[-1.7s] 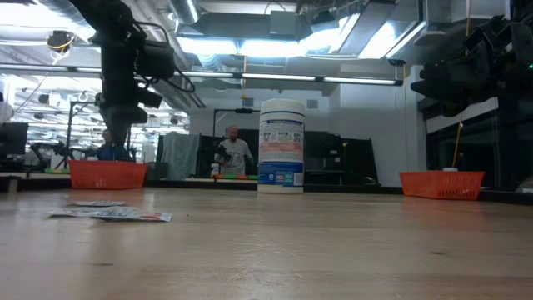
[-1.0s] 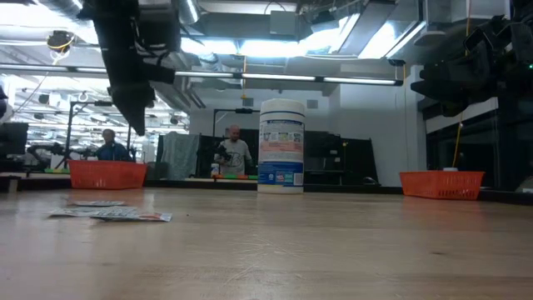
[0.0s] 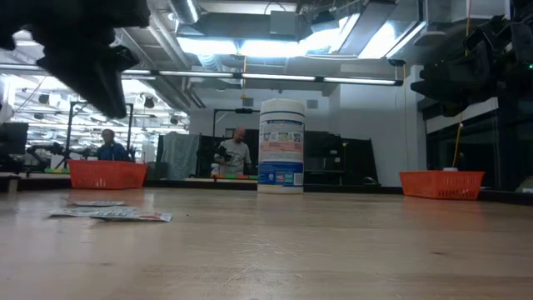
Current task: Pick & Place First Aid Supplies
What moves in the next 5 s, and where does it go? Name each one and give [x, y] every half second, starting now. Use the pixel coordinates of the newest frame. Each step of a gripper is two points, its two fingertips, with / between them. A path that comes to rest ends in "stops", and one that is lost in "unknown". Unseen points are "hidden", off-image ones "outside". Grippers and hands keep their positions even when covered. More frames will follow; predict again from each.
small first aid packet: [96, 203] [96, 203] [96, 203] [96, 203] [84, 203] [112, 167] [150, 121] [176, 97] [164, 104] [139, 121] [123, 138]
robot's left gripper: [122, 118]/[115, 118] [86, 163]/[71, 166] [83, 190]/[60, 198] [79, 213]/[57, 222] [58, 220]/[56, 220] [92, 178]/[92, 178] [142, 124]/[142, 124] [174, 98]/[174, 98] [172, 100]/[172, 100] [138, 118]/[138, 118] [126, 138]/[126, 138]

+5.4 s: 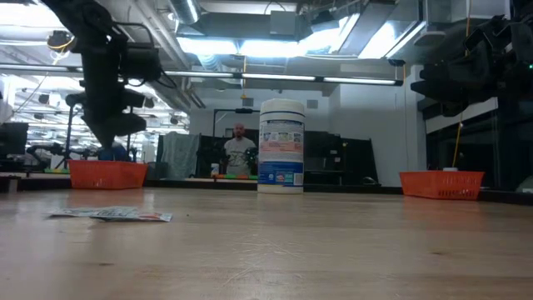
robot's left gripper: [108, 147]/[108, 147] [110, 147]/[115, 150] [162, 131]/[167, 133] [193, 115]/[195, 115] [186, 101]/[180, 99] [137, 152]/[121, 151] [88, 170]/[65, 166] [85, 227]/[64, 231] [80, 236]/[79, 236] [82, 185]/[82, 185] [82, 181]/[61, 177]

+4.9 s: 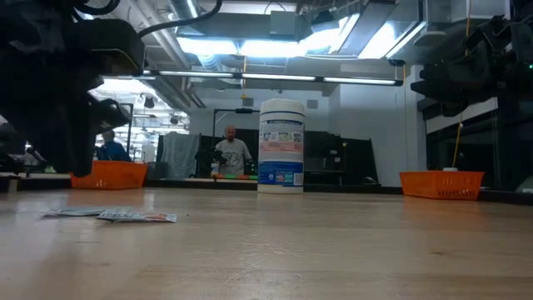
white wipe packet: [87, 211] [87, 211] [92, 208] [92, 204] [104, 186] [127, 160] [148, 134] [141, 126] [118, 131] hidden hidden
robot's left gripper: [81, 176]/[67, 173] [86, 213]/[56, 214] [80, 216]/[69, 220] [73, 209]/[66, 215] [75, 208]/[75, 208] [123, 153]/[123, 153] [142, 135]/[142, 135] [134, 125]/[134, 125] [111, 125]/[111, 125] [102, 126]/[110, 131] [121, 131]/[127, 134]

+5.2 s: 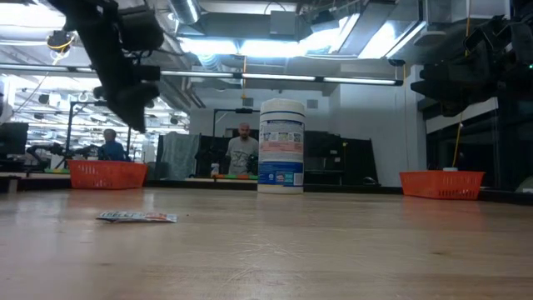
white and red ointment packet: [137, 217] [137, 217] [137, 217] [137, 217] [142, 217] [159, 217] [175, 198] [178, 154] [179, 113] [147, 110] [113, 118]
robot's left gripper: [136, 130]/[141, 132] [166, 115]/[167, 114] [181, 116]/[176, 111] [175, 176]/[165, 177] [159, 191]/[140, 185] [151, 238]/[131, 240] [157, 235]/[156, 235] [171, 158]/[171, 158] [183, 109]/[183, 109] [145, 110]/[145, 110] [111, 115]/[111, 115]

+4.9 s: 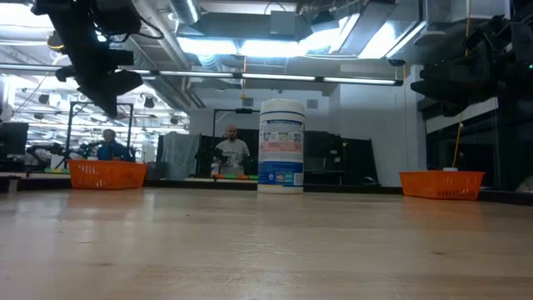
robot's left gripper: [114, 115]/[114, 115] [106, 121]/[111, 124] [167, 112]/[170, 111] [168, 79]/[160, 73] [151, 64]/[139, 58] [155, 86]/[151, 81] [143, 80]/[136, 77] stops

